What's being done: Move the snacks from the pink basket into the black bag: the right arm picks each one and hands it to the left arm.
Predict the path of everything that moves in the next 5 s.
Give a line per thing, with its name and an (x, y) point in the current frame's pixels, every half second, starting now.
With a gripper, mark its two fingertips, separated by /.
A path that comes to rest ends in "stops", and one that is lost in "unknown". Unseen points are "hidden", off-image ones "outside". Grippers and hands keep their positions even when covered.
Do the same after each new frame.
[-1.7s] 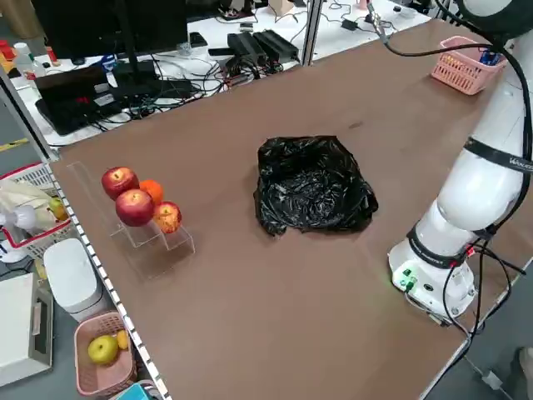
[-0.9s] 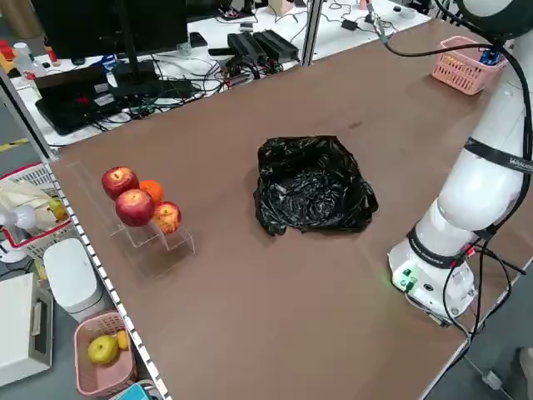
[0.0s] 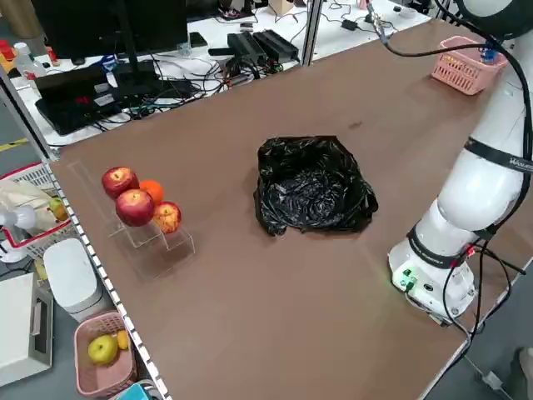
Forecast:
blue cookie box: (491, 53) hidden hidden hidden hidden (412, 12) (394, 10) (383, 9) (381, 10) stops
left gripper: outside outside outside outside outside (335, 20)/(325, 10) (357, 15)/(347, 5) (371, 13)/(361, 2) (373, 15)/(364, 3) (376, 17)/(366, 4) (378, 18)/(369, 5)
right gripper: (482, 52)/(495, 57) (477, 40)/(490, 46) (472, 29)/(485, 34) (459, 20)/(472, 25) (434, 14)/(447, 20) (415, 10)/(427, 16) (407, 7)/(417, 13) (401, 5)/(411, 12) (399, 6)/(409, 12) stops

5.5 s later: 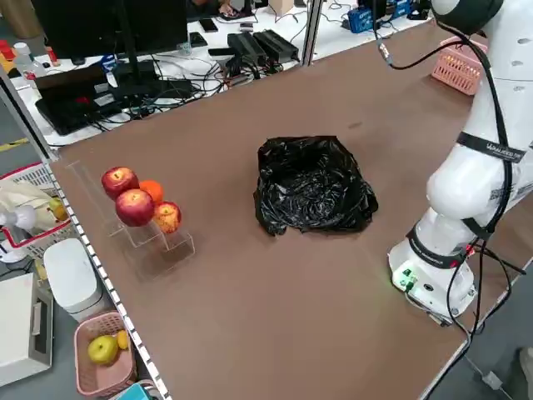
blue cookie box: (378, 14) (374, 15) (366, 22) (341, 60) (317, 97) (307, 125) (306, 148) (301, 164) (299, 170) stops
left gripper: (381, 20)/(371, 7) (377, 20)/(368, 7) (369, 28)/(359, 15) (342, 68)/(333, 54) (315, 107)/(306, 93) (304, 136)/(296, 122) (303, 156)/(296, 143) (297, 130)/(287, 119) (298, 90)/(288, 79) (304, 49)/(296, 38) outside
right gripper: (397, 9)/(407, 17) (400, 6)/(402, 17) (402, 4)/(398, 17) (399, 5)/(395, 16) (396, 5)/(392, 15) (396, 6)/(392, 16) (398, 7)/(395, 17) (408, 3)/(412, 12) (425, 8)/(433, 16) (446, 18)/(455, 25) (458, 27)/(467, 35)

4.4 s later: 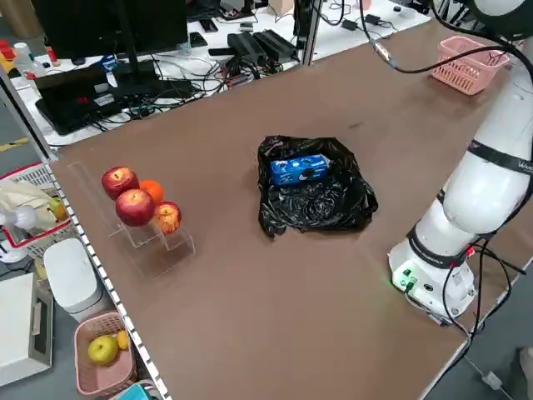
right gripper: (444, 17)/(452, 23) (456, 25)/(465, 33) (468, 33)/(477, 43) (467, 39)/(475, 50) (465, 45)/(472, 56) (465, 47)/(471, 59) (465, 49)/(471, 60) (465, 51)/(471, 62) (465, 54)/(470, 63) stops

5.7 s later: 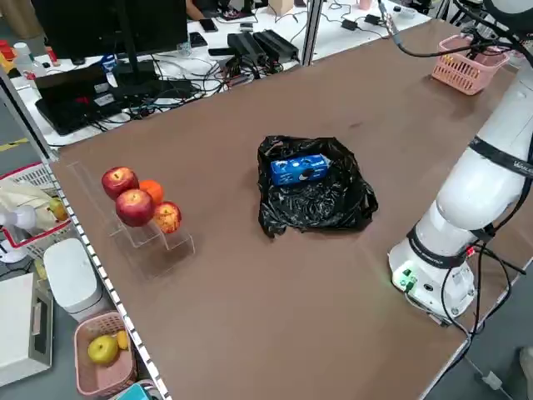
yellow chip bag: (469, 69) (470, 62) (471, 57) (473, 55) (475, 60) (476, 60) (477, 56) (478, 47) (476, 36) (463, 20) (449, 6)
right gripper: (466, 60)/(469, 63) (465, 54)/(468, 56) (466, 52)/(468, 54) (467, 52)/(469, 54) (470, 57)/(472, 59) (472, 57)/(474, 60) (474, 53)/(476, 56) (476, 43)/(479, 46) (476, 32)/(478, 34) (464, 16)/(467, 18) (452, 2)/(454, 5)

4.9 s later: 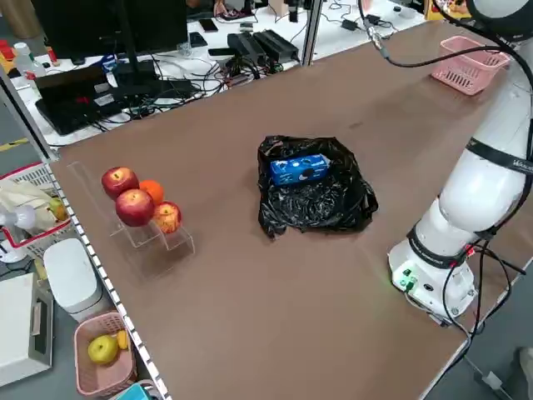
yellow chip bag: (452, 7) (436, 5) (426, 5) (421, 8) (420, 11) (419, 14) (417, 17) (415, 19) (413, 22) (396, 31) (375, 42)
left gripper: (294, 23)/(291, 10) (339, 21)/(335, 9) (364, 14)/(359, 4) (376, 10)/(371, 1) (385, 9)/(380, 0) (393, 8)/(388, 0) (398, 9)/(393, 2) (399, 12)/(396, 6) (401, 15)/(398, 10) (384, 24)/(382, 19) (362, 34)/(360, 29)
right gripper: (455, 3)/(457, 5) (439, 1)/(441, 4) (429, 2)/(431, 5) (425, 5)/(427, 8) (423, 8)/(425, 11) (421, 11)/(424, 15) (419, 14)/(422, 18) (417, 18)/(420, 21) (414, 21)/(418, 24) (410, 14)/(416, 20) (405, 3)/(414, 13)

